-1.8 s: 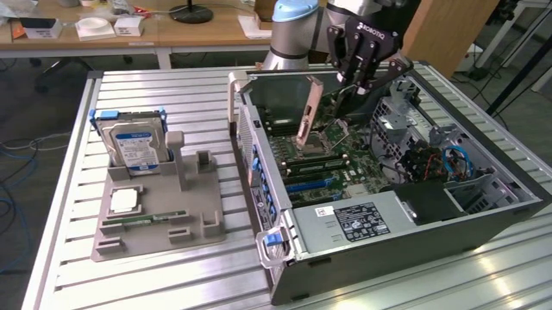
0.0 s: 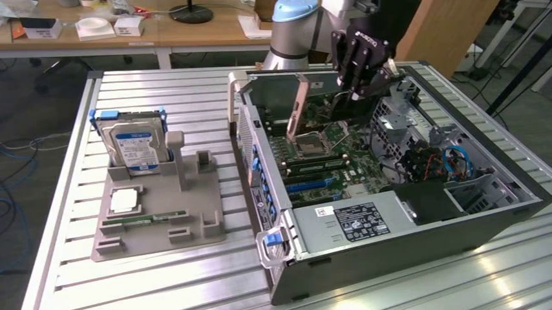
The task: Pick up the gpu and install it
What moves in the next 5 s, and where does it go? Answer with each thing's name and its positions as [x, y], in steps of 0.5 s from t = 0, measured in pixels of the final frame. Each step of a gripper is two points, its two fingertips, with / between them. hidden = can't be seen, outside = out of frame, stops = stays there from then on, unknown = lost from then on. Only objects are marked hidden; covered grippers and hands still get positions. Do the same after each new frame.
graphics card with metal bracket: [336, 105] [336, 105] [335, 106] [335, 107] [335, 107] [335, 108] [335, 108] [334, 109] [333, 111] [333, 114] [332, 117]
gripper: [340, 103]/[346, 109] [340, 104]/[345, 110] [340, 105]/[345, 112] [340, 107]/[344, 113] [340, 107]/[343, 113] [340, 108]/[343, 114] [340, 108]/[343, 115] [339, 109]/[343, 115] [339, 110]/[342, 116] [338, 113]/[342, 120] [338, 118]/[342, 124]

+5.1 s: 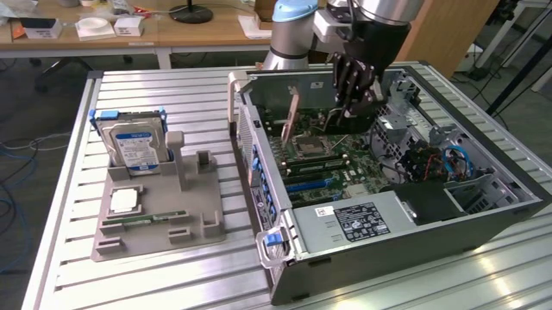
graphics card with metal bracket: [332, 118] [332, 120] [332, 122] [331, 123] [330, 128] [330, 133] [328, 141] [327, 149] [326, 151] [323, 152] [319, 157]
gripper: [337, 119]/[341, 125] [337, 120]/[341, 126] [339, 120]/[343, 126] [338, 122]/[342, 129] [339, 126]/[342, 132] [337, 132]/[340, 139] [331, 139]/[334, 146] [333, 149]/[336, 156] [332, 151]/[335, 158] [329, 151]/[332, 158] [325, 155]/[328, 162]

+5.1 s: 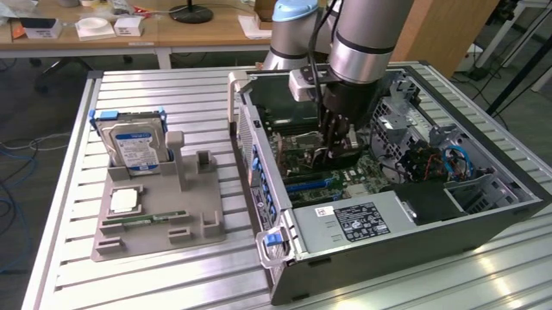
graphics card with metal bracket: [318, 158] [317, 161] [315, 164] [314, 167] [313, 170] stops
gripper: [324, 156]/[328, 163] [324, 159]/[327, 166] [322, 163]/[325, 169] [321, 166]/[324, 173] [315, 169]/[318, 176] stops

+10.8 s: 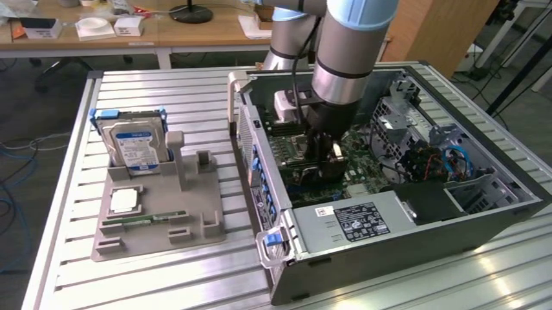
gripper: [311, 160]/[318, 178] [313, 152]/[321, 171] [315, 153]/[320, 166] [316, 157]/[319, 163] [317, 160]/[317, 160] [313, 164]/[313, 164] [311, 165]/[311, 166] [310, 167]/[310, 167] [309, 168]/[310, 169] [311, 161]/[311, 162] [313, 156]/[313, 157]

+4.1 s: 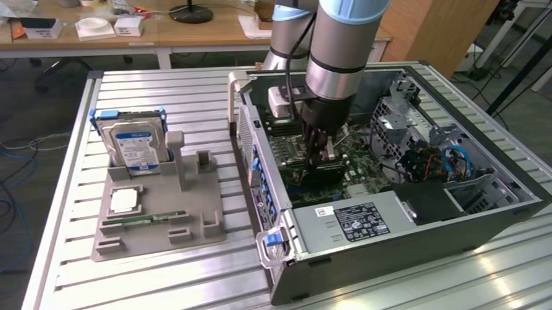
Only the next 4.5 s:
gripper: [310, 167]/[310, 168] [312, 160]/[312, 160] [313, 156]/[313, 156] [313, 155]/[313, 155] [314, 153]/[314, 153] [314, 152]/[314, 152] [311, 152]/[312, 152] [302, 153]/[303, 153] [292, 154]/[292, 154] [282, 155]/[282, 156]

